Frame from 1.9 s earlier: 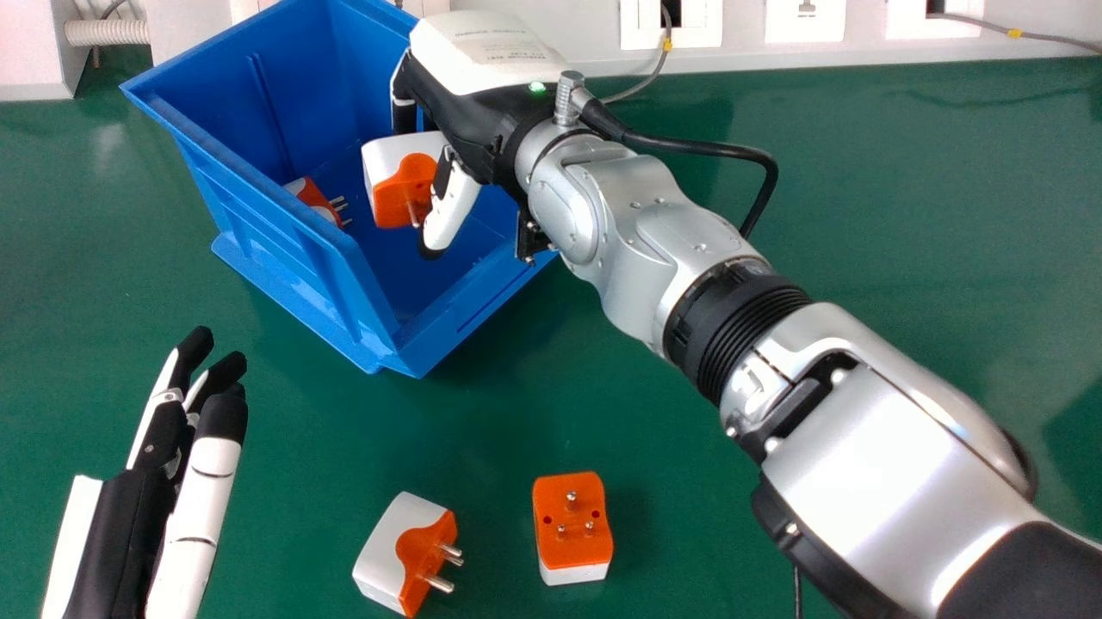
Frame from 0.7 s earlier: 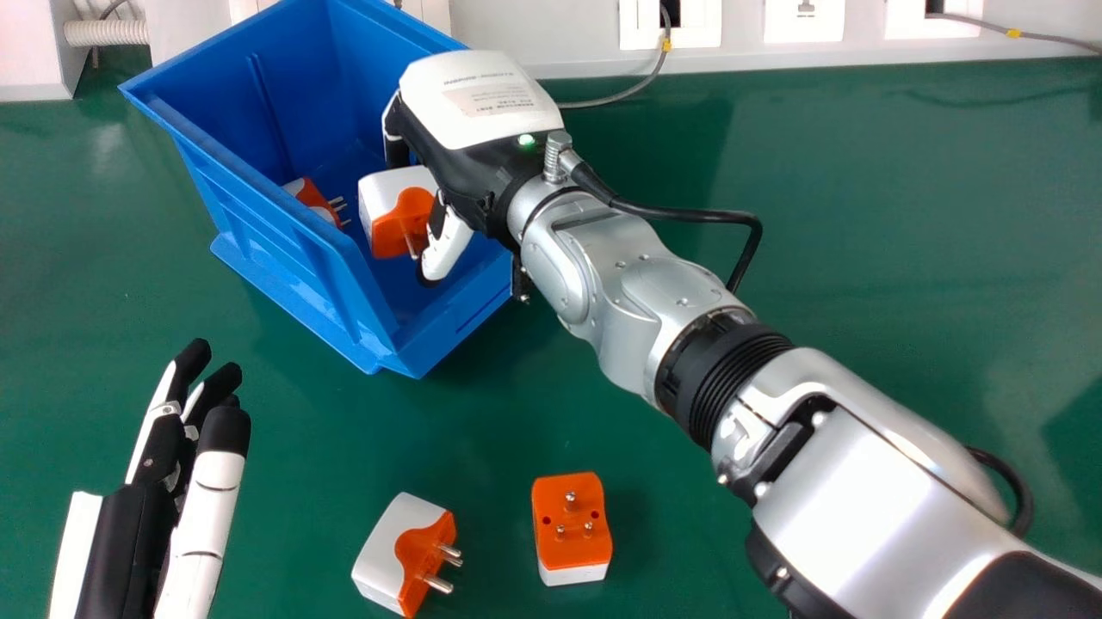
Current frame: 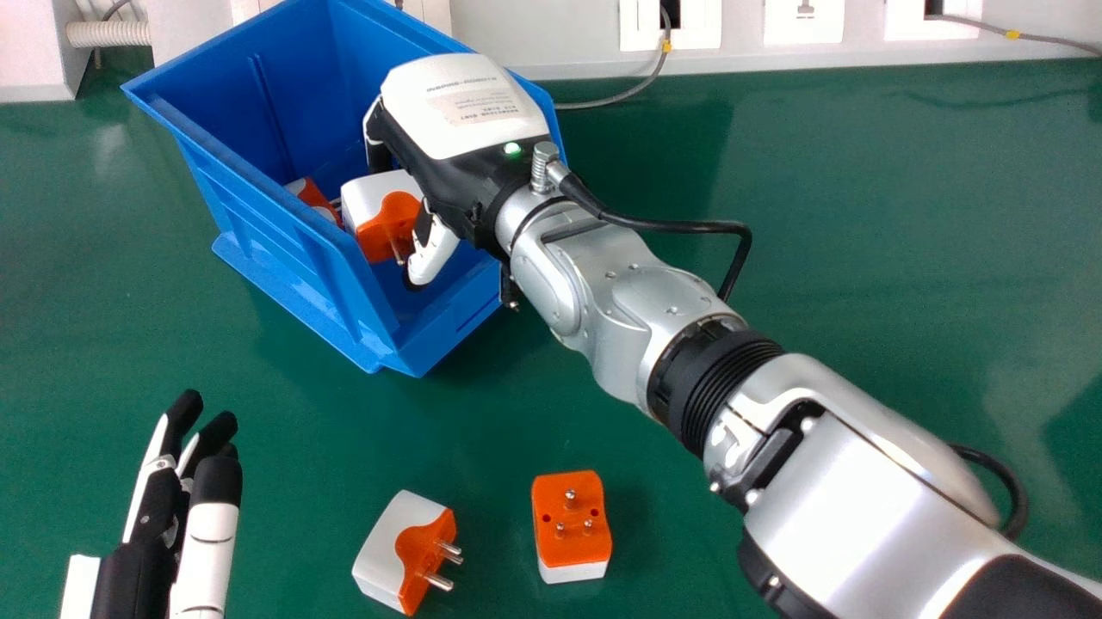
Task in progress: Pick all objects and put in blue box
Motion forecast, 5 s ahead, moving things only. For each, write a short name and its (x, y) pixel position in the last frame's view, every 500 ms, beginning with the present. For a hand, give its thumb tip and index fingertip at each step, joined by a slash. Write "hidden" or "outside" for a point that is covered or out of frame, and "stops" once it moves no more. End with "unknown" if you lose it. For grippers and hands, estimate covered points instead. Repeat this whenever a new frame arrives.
white and orange plug adapter: (384, 217) (396, 225) (403, 270) (374, 255) (346, 240) (329, 231) stops
white and orange plug adapter: (303, 212) (303, 212) (303, 212) (295, 204) (287, 197) stops
left robot hand: (219, 461)/(189, 399) (226, 459)/(198, 394) (227, 459)/(200, 392) (235, 440)/(207, 370) (243, 421)/(214, 348) (261, 402)/(234, 328) (295, 385)/(271, 311) (324, 372)/(304, 298) (331, 373)/(315, 298) (323, 363)/(311, 288) (314, 354)/(300, 279)
right robot hand: (411, 282)/(379, 174) (422, 291)/(393, 181) (430, 285)/(389, 174) (438, 270)/(394, 115) (446, 254)/(400, 57) (477, 274)/(450, 48) (543, 350)/(568, 112) (597, 434)/(665, 188) (598, 537)/(664, 301) (571, 578)/(620, 358) (570, 604)/(595, 392)

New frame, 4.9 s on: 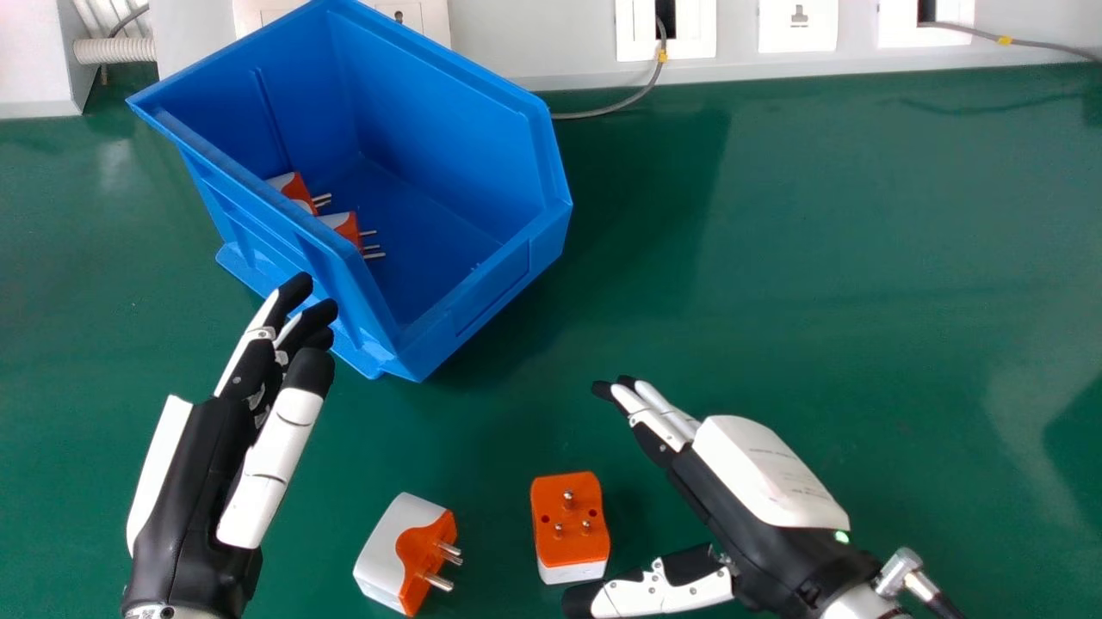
left robot hand: (315, 356)/(301, 282) (309, 344)/(296, 269) (310, 337)/(297, 264) (313, 331)/(301, 262) (316, 327)/(305, 261) (319, 322)/(309, 261) (322, 318)/(313, 261) (323, 314)/(316, 256) stops
right robot hand: (570, 602)/(599, 389) (570, 610)/(579, 407) (575, 611)/(569, 416) (581, 609)/(561, 422) (581, 609)/(557, 429) (581, 609)/(554, 437) (580, 609)/(551, 445) (579, 612)/(546, 457) (574, 609)/(543, 465) stops

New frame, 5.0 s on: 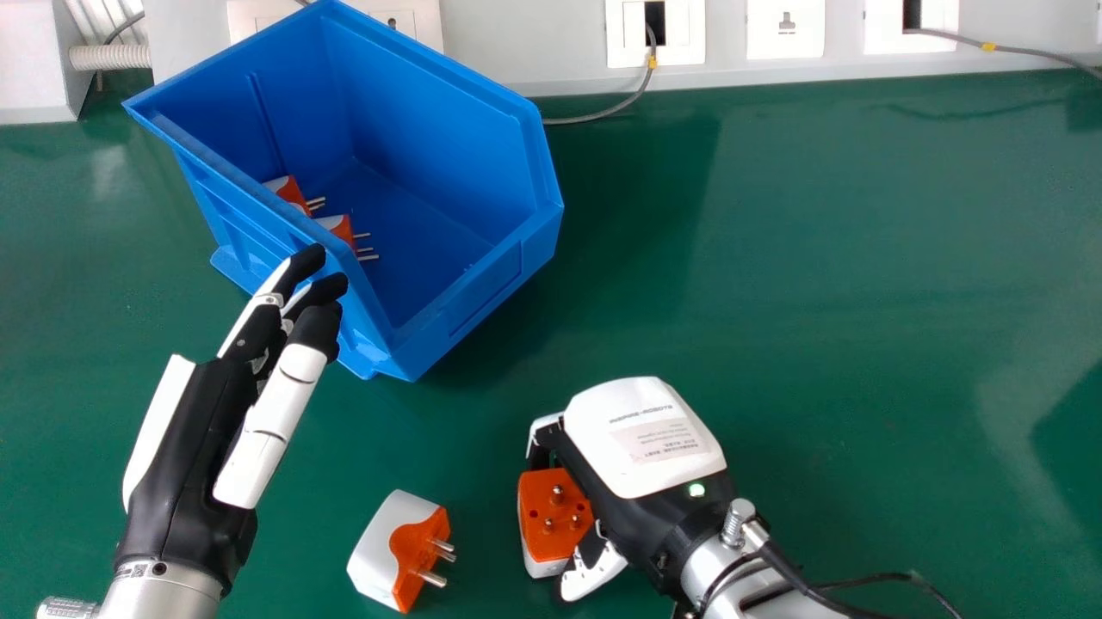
white and orange plug adapter: (556, 523) (553, 526) (572, 508) (591, 489) (603, 417) (597, 317) (543, 249) (489, 182) (460, 175) (436, 184) (419, 192)
left robot hand: (322, 311)/(317, 253) (320, 306)/(315, 249) (322, 311)/(317, 254) (325, 316)/(318, 259) (324, 319)/(319, 263) (315, 321)/(314, 264) (277, 326)/(282, 261) (240, 331)/(251, 259) (215, 334)/(228, 255) (194, 338)/(208, 251) (176, 342)/(190, 249)
right robot hand: (561, 593)/(537, 466) (558, 600)/(534, 471) (577, 581)/(553, 452) (597, 563)/(573, 432) (602, 493)/(586, 358) (590, 395)/(583, 255) (542, 324)/(530, 191) (495, 253)/(477, 126) (473, 243)/(448, 121) (458, 249)/(424, 130) (449, 253)/(407, 138)

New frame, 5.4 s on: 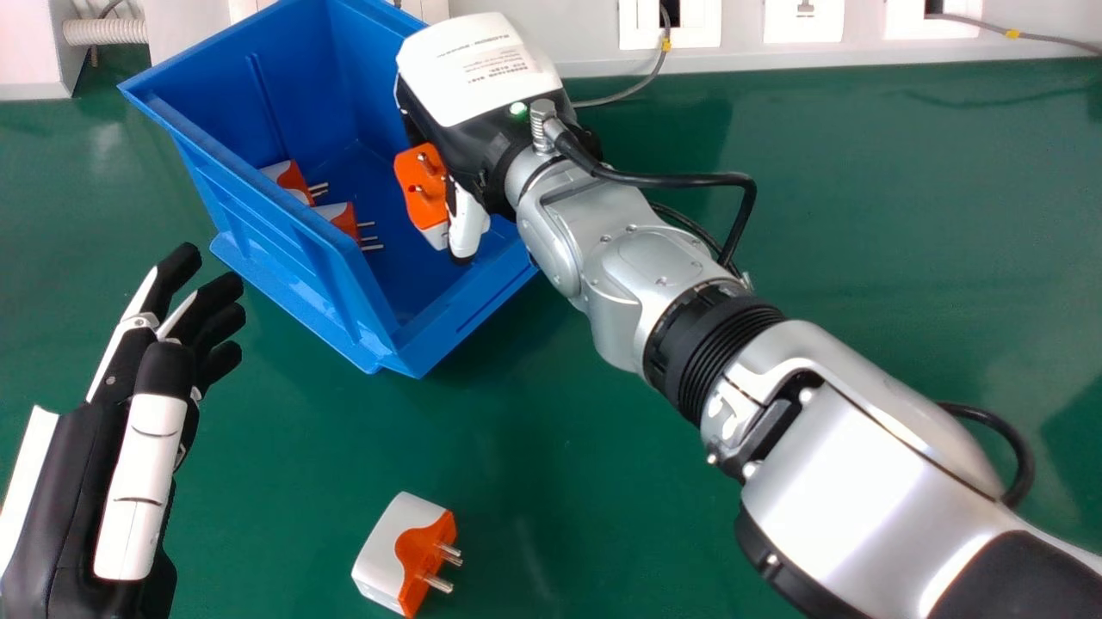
white and orange plug adapter: (429, 196) (437, 201) (449, 161) (451, 165) (454, 185) (467, 200) (468, 215) (419, 190) (374, 160) stops
left robot hand: (169, 349)/(188, 253) (179, 361)/(208, 263) (183, 382)/(212, 288) (190, 390)/(218, 294) (197, 389)/(225, 289) (206, 390)/(232, 287) (219, 392)/(240, 291) (226, 392)/(245, 292) (233, 389)/(248, 289) (251, 384)/(258, 286) (268, 380)/(268, 283)
right robot hand: (460, 256)/(417, 141) (456, 265)/(429, 148) (436, 226)/(450, 107) (437, 230)/(458, 113) (441, 247)/(461, 135) (453, 260)/(472, 150) (443, 256)/(480, 162) (410, 219)/(484, 130) (384, 180)/(486, 82) (375, 156)/(486, 50) (365, 132)/(486, 18)

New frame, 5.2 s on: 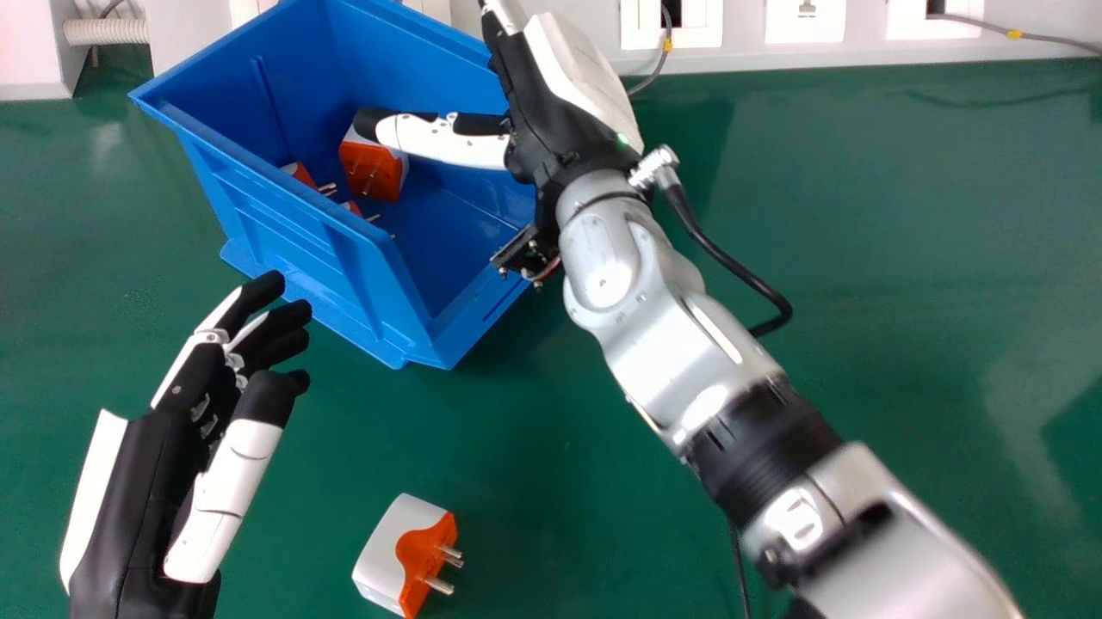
left robot hand: (275, 378)/(272, 282) (263, 369)/(253, 281) (226, 353)/(209, 271) (200, 344)/(179, 264) (201, 344)/(177, 265) (201, 332)/(179, 256) (193, 332)/(174, 256) (176, 338)/(151, 265) (162, 339)/(138, 267) (157, 333)/(141, 261) (160, 331)/(148, 259)
right robot hand: (362, 122)/(486, 5) (439, 222)/(538, 47) (506, 403)/(558, 204) (526, 554)/(500, 378) (560, 617)/(432, 492) (474, 617)/(351, 507) (413, 616)/(275, 485) (436, 617)/(282, 532) (460, 617)/(305, 558) (479, 614)/(344, 548) (483, 605)/(359, 538)

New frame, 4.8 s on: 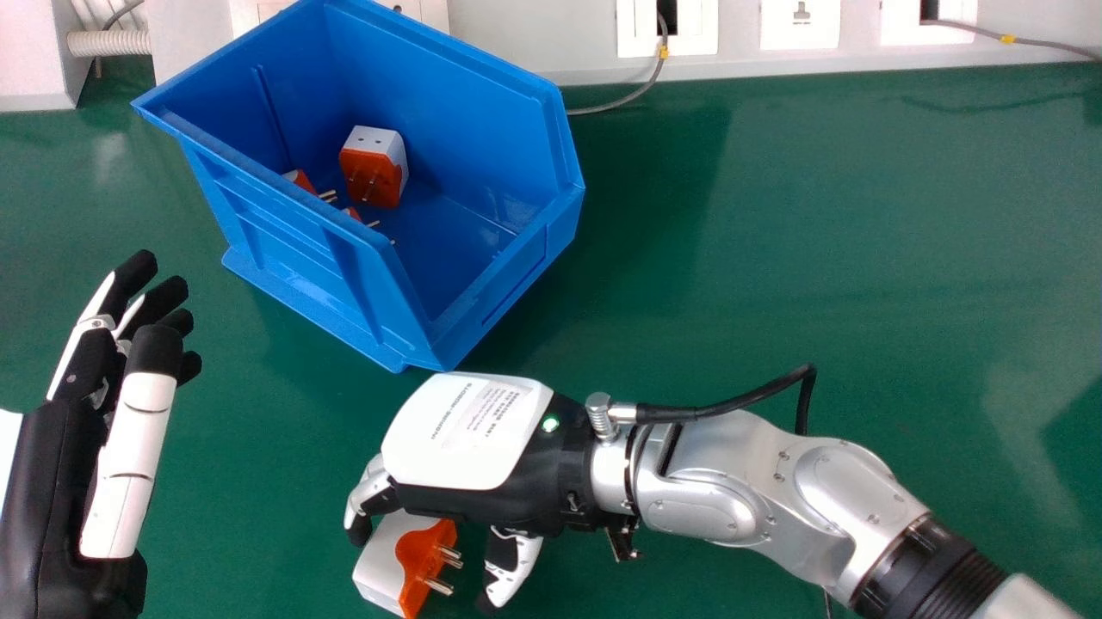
white and orange plug adapter: (406, 554) (406, 554) (406, 554) (406, 554) (406, 554) (407, 558) (416, 564) (418, 565) (424, 551) (433, 527) (439, 512)
right robot hand: (484, 605)/(360, 538) (482, 604)/(356, 538) (479, 603)/(353, 537) (477, 602)/(350, 536) (472, 600)/(344, 528) (469, 600)/(364, 534) (470, 600)/(376, 535) (474, 601)/(378, 536) (478, 595)/(387, 519) (483, 583)/(400, 489) (486, 576)/(408, 471)

